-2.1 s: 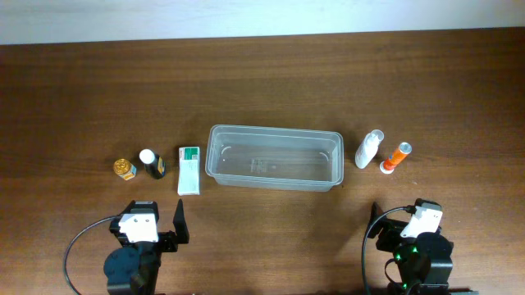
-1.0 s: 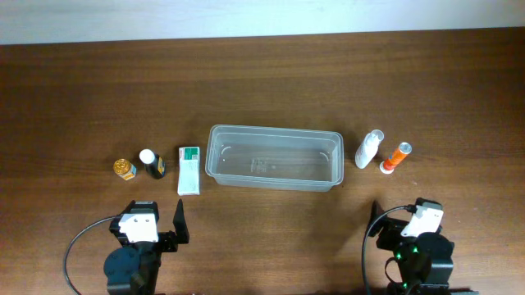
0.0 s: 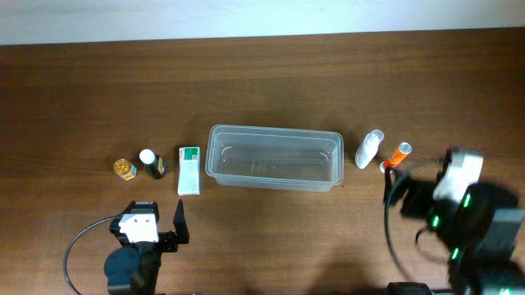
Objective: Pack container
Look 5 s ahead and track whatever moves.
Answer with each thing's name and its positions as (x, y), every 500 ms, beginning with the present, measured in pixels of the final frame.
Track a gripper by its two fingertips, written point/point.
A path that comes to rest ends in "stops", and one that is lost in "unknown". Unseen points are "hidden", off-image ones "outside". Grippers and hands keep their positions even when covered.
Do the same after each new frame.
white spray bottle: (369, 149) (369, 149) (369, 149) (369, 149) (369, 149) (370, 150) (367, 142) (347, 136) (325, 151) (323, 158) (327, 158)
robot's right gripper: (387, 166)/(432, 173) (361, 112)/(399, 120) (357, 132)/(382, 137) (362, 135)/(381, 139) (361, 137)/(380, 141) (365, 138)/(375, 140) (373, 139)/(377, 140) (345, 129)/(350, 129) (318, 148)/(322, 148) (316, 150)/(323, 150) (329, 134)/(363, 136)

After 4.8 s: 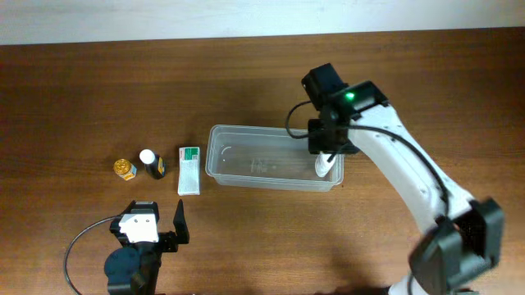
orange tube with white cap: hidden (396, 157) (396, 157) (396, 157) (396, 157) (397, 157) (399, 152) (353, 150) (318, 159) (314, 160) (313, 166)
robot's right gripper: (318, 145)/(340, 145) (386, 128)/(421, 138) (400, 151)/(421, 159) (395, 146)/(416, 153) (396, 146)/(414, 152) (400, 155)/(404, 156) (405, 150)/(409, 151) (357, 147)/(362, 146) (317, 143)/(321, 142) (313, 152)/(317, 151) (307, 159)/(317, 157)

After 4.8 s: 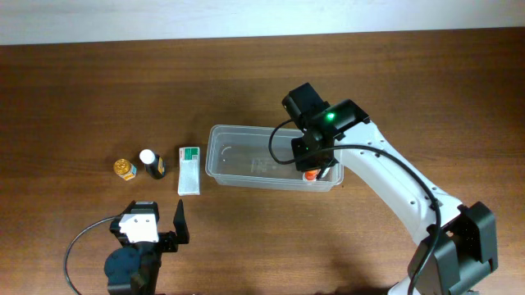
orange tube with white cap: (313, 166) (313, 166) (311, 166) (294, 166) (285, 166) stops
robot's left gripper: (137, 203)/(180, 202) (137, 203)/(180, 202) (137, 203)/(180, 202) (137, 203)/(180, 202) (137, 203)/(180, 202) (137, 203)/(179, 201) (132, 190)/(176, 190) (111, 149)/(158, 145) (105, 143)/(146, 131) (91, 181)/(123, 160) (106, 176)/(133, 160)
robot's right gripper: (312, 160)/(315, 159) (304, 151)/(326, 147) (314, 150)/(335, 147) (307, 144)/(327, 141) (325, 133)/(354, 134) (401, 124)/(438, 148) (405, 124)/(441, 150) stops

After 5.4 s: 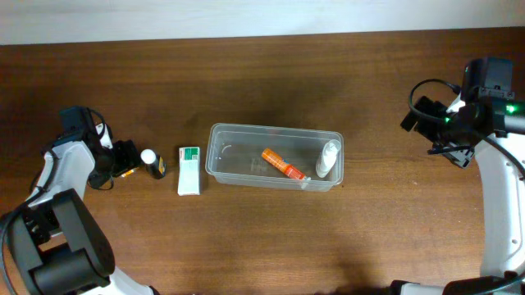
small jar with gold lid: (126, 169) (125, 169) (124, 170) hidden (101, 147) hidden hidden hidden (258, 149) stops
robot's left gripper: (112, 177)/(140, 162) (113, 174)/(135, 163) (115, 179)/(139, 166) (119, 180)/(136, 171) (94, 144)/(114, 135) (179, 104)/(201, 104) (249, 144)/(268, 147) (251, 152)/(275, 154) (179, 112)/(223, 112) (121, 157)/(161, 145) (136, 169)/(162, 161)

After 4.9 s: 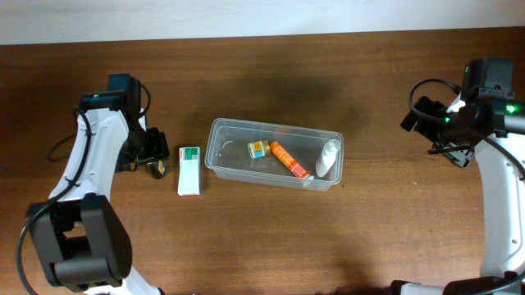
dark bottle with white cap: (153, 165) (152, 163) (161, 147) (244, 113) (271, 144) (268, 157) stops
white and green box: (189, 170) (189, 170) (189, 170) (189, 170) hidden (189, 170) hidden (189, 170) (189, 170) (190, 157) (192, 136)
robot's left gripper: (134, 169)/(163, 160) (143, 164)/(155, 161) (139, 134)/(150, 131) (232, 112)/(244, 114) (265, 139)/(275, 142) (260, 147)/(278, 153) (243, 131)/(273, 141) (144, 127)/(180, 121) (165, 168)/(196, 165) (171, 174)/(199, 172) (175, 176)/(191, 174)

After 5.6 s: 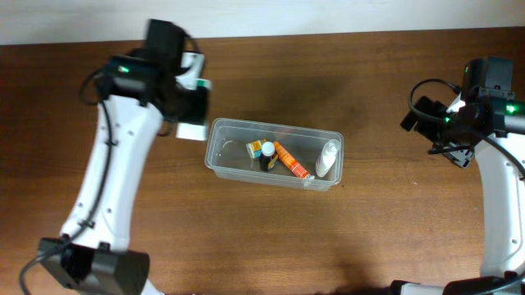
white and green box: (194, 110) (258, 124) (240, 137) (238, 152) stops
robot's left gripper: (187, 111)/(206, 113) (247, 117)/(263, 127) (233, 125)/(242, 140) (216, 113)/(241, 143) (90, 102)/(144, 98) (14, 146)/(79, 120) stops
robot's right gripper: (405, 123)/(442, 148) (405, 123)/(442, 148) (405, 123)/(442, 148) (405, 123)/(442, 148) (405, 123)/(442, 148) (405, 123)/(442, 148) (405, 123)/(442, 148) (398, 105)/(445, 112) (382, 178)/(431, 167) (369, 205)/(413, 198) (358, 213)/(398, 205)

